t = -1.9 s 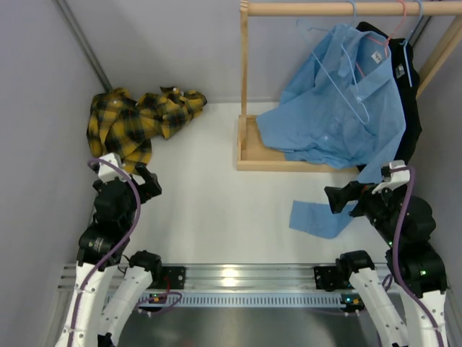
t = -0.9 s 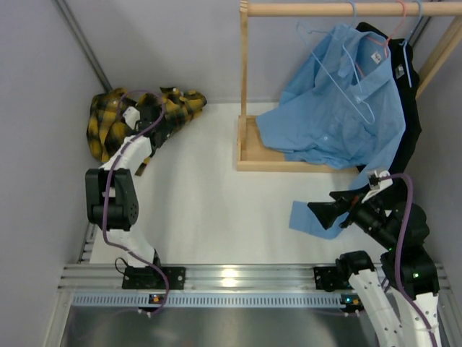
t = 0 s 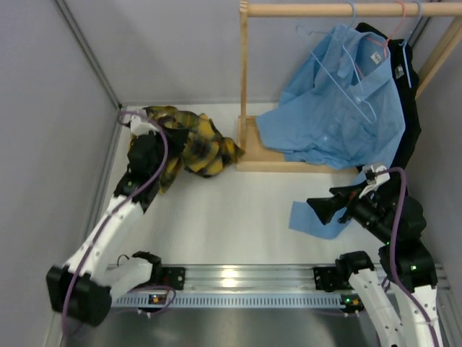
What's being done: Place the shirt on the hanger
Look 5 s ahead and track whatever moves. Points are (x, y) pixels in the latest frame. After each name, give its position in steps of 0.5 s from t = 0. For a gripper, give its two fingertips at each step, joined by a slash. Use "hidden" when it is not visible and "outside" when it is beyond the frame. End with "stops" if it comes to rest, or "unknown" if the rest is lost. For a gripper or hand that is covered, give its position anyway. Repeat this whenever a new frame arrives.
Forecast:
yellow and black plaid shirt: (183, 145) (201, 213) (199, 214) (200, 211) (207, 201) (219, 214) (219, 215) (219, 215) (221, 214) (235, 194) (242, 185)
robot's left gripper: (186, 129)/(186, 129) (186, 200)/(193, 198) (172, 194)/(193, 190) (169, 182)/(192, 181) (158, 164)/(182, 164) (159, 188)/(183, 185) (166, 195)/(189, 192) (169, 196)/(192, 194) (169, 195)/(192, 195) (172, 158)/(192, 167) (195, 137)/(213, 152)
robot's right gripper: (309, 197)/(330, 188) (284, 201)/(297, 197) (254, 232)/(266, 225) (249, 220)/(249, 220) (251, 154)/(252, 153) (256, 267)/(273, 251) (278, 230)/(292, 228) (287, 240)/(298, 239) (287, 227)/(288, 227) (270, 139)/(270, 138) (241, 117)/(242, 117)

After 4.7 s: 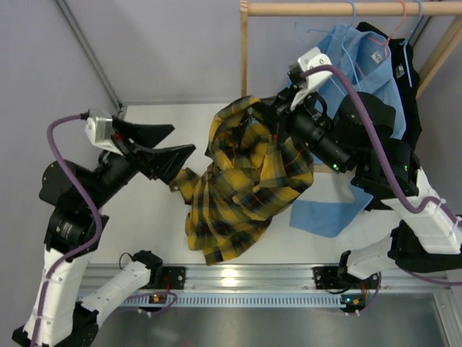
yellow and black plaid shirt: (243, 181) (240, 189) (238, 198) (236, 202) (230, 201) (212, 203) (205, 209) stops
robot's left gripper: (174, 125)/(194, 143) (202, 140)/(220, 153) (227, 157)/(227, 157) (222, 150)/(222, 150) (218, 130)/(218, 130) (199, 115)/(199, 115) (236, 182)/(236, 182) (237, 178)/(237, 178) (237, 181)/(246, 186) (229, 178)/(252, 194) (230, 177)/(246, 185)
robot's right gripper: (255, 102)/(256, 101) (237, 124)/(238, 124) (238, 129)/(239, 129) (251, 178)/(266, 169) (241, 151)/(242, 150) (254, 130)/(255, 130) (287, 198)/(288, 198) (265, 208)/(282, 194) (256, 184)/(256, 183) (263, 167)/(264, 167) (263, 166)/(264, 166)

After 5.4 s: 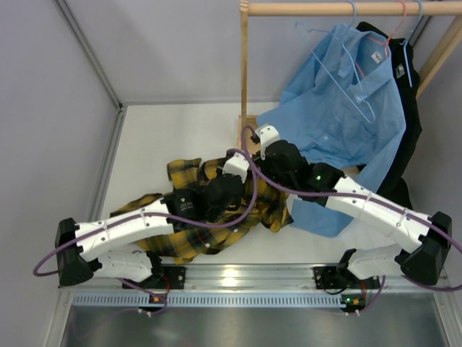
light blue wire hanger: (340, 64) (340, 64) (340, 64) (340, 64) (340, 66) (339, 65) (336, 70) (315, 112) (289, 173) (284, 190) (279, 181)
robot's left gripper: (239, 182)/(239, 182) (232, 177)/(232, 177) (229, 189)/(229, 189) (230, 194)/(230, 194) (231, 194)/(231, 194) (230, 194)/(230, 194) (227, 193)/(227, 193) (221, 175)/(221, 175) (217, 165)/(217, 165) (230, 164)/(230, 164) (264, 170)/(264, 170)
robot's right gripper: (263, 167)/(264, 167) (280, 150)/(301, 141) (348, 98)/(379, 94) (341, 97)/(355, 95) (340, 94)/(344, 93) (338, 89)/(339, 89) (334, 79)/(335, 79) (322, 141)/(322, 141) (309, 207)/(309, 206) (301, 219)/(302, 219) (287, 196)/(287, 195)

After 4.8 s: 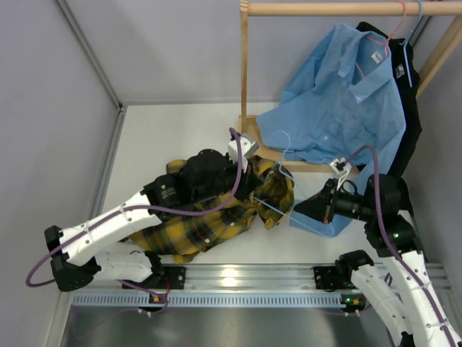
yellow and black plaid shirt: (212, 207) (207, 200) (206, 205) (204, 205) (206, 207) (209, 212) (211, 214) (209, 214) (207, 213) (204, 212) (202, 212)
light blue wire hanger: (284, 186) (268, 170) (254, 176) (254, 180) (258, 183) (261, 192) (261, 205) (258, 209) (254, 208) (239, 183) (228, 164)
robot's left gripper: (262, 180)/(262, 180) (254, 141)/(254, 141) (246, 172)/(246, 172) (236, 164)/(236, 164) (212, 146)/(240, 166) (239, 151)/(246, 183) (254, 177)/(253, 198) (250, 193)/(249, 204) (244, 204)/(244, 205) (234, 185)/(234, 186) (222, 164)/(223, 165)
robot's right gripper: (293, 207)/(294, 206) (277, 189)/(277, 188) (260, 199)/(261, 199) (258, 201)/(258, 201) (262, 200)/(262, 200) (268, 210)/(268, 209) (271, 222)/(271, 222) (271, 225)/(271, 224) (272, 222)/(272, 221) (277, 216)/(285, 194) (269, 199)/(281, 194)

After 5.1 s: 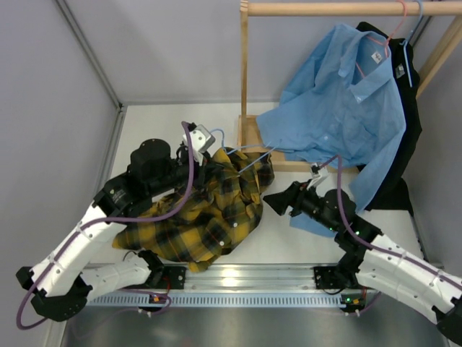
yellow and black plaid shirt: (201, 212) (201, 211) (200, 210) (201, 208) (204, 205) (207, 199) (217, 194) (237, 218) (242, 226) (244, 224) (253, 212)
light blue wire hanger: (228, 164) (228, 162) (223, 168) (221, 176) (223, 171) (224, 151) (243, 148) (277, 200) (277, 211) (285, 203) (298, 188)
robot's left gripper: (222, 165)/(222, 165) (222, 163)/(223, 163) (212, 172)/(212, 173) (209, 186)/(210, 186) (212, 183)/(213, 183) (214, 149)/(215, 149) (234, 147)/(234, 147) (265, 201)/(265, 201) (265, 207)/(265, 208) (244, 157)/(258, 183) (182, 161)/(208, 167)
robot's right gripper: (264, 197)/(276, 194) (247, 194)/(251, 194) (269, 168)/(269, 168) (273, 155)/(273, 155) (278, 145)/(278, 145) (254, 178)/(254, 178) (273, 197)/(284, 188) (272, 184)/(278, 165) (260, 184)/(260, 183) (273, 173)/(273, 172) (292, 155)/(293, 154)

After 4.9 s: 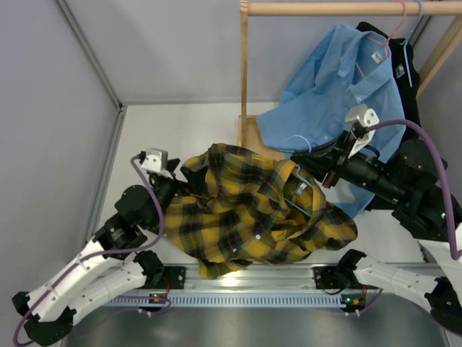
yellow and black plaid shirt: (253, 212) (258, 215) (261, 217) (258, 216) (254, 216) (253, 224) (254, 230) (255, 232) stops
light blue wire hanger: (297, 188) (300, 190) (298, 193) (291, 190) (288, 188) (286, 198) (283, 208) (282, 214) (282, 214) stops
robot's left gripper: (180, 159)/(207, 165) (209, 165)/(230, 175) (231, 173)/(231, 173) (204, 161)/(204, 161) (191, 164)/(214, 161) (238, 161)/(248, 187) (262, 186)/(253, 216) (272, 203)/(267, 223) (272, 206)/(269, 220) (267, 197)/(263, 223) (267, 195)/(264, 220)
robot's right gripper: (292, 155)/(292, 154) (292, 157)/(292, 156) (290, 160)/(290, 159) (297, 166)/(298, 165) (294, 168)/(294, 167) (290, 175)/(290, 174) (288, 193)/(288, 192) (289, 197)/(289, 196) (288, 197)/(288, 196) (290, 199)/(290, 198) (288, 201)/(288, 200)

